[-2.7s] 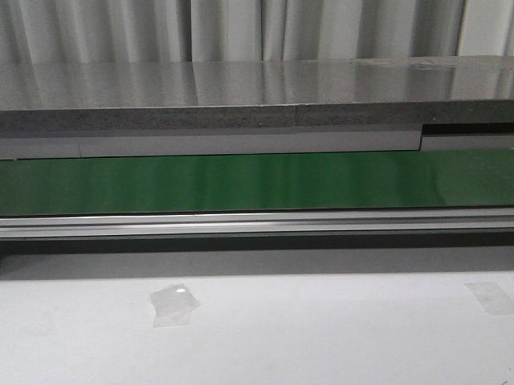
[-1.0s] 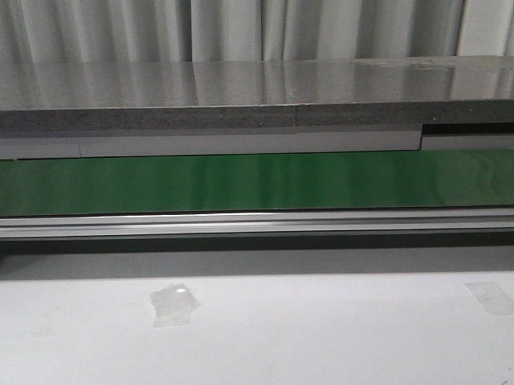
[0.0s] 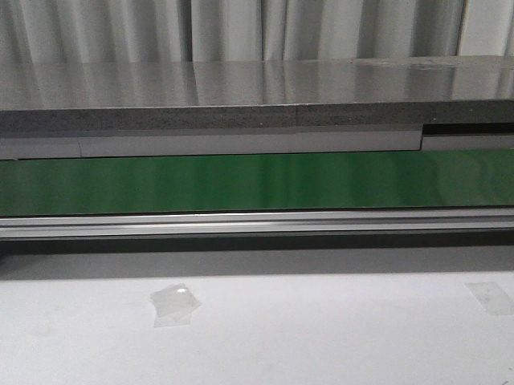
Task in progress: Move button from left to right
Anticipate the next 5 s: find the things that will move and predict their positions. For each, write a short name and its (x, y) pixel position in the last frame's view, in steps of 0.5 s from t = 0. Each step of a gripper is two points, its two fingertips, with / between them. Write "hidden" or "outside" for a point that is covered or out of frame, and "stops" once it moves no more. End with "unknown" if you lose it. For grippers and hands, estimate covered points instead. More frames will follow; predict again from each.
black push button with yellow cap: hidden hidden hidden hidden hidden hidden (55, 170) (76, 169) (112, 169) (149, 168) (185, 167)

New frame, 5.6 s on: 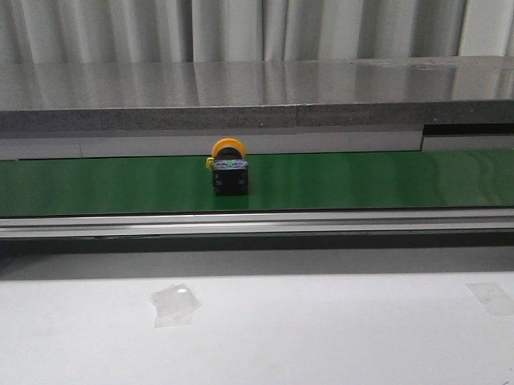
black push button with yellow cap: (229, 167) (264, 166) (301, 165) (338, 164) (376, 164) (414, 163) (442, 163) hidden hidden hidden hidden
robot's right gripper: outside outside outside outside (490, 68)/outside (436, 123)/(487, 122) (437, 171)/(480, 167) (469, 165)/(500, 161) outside outside outside

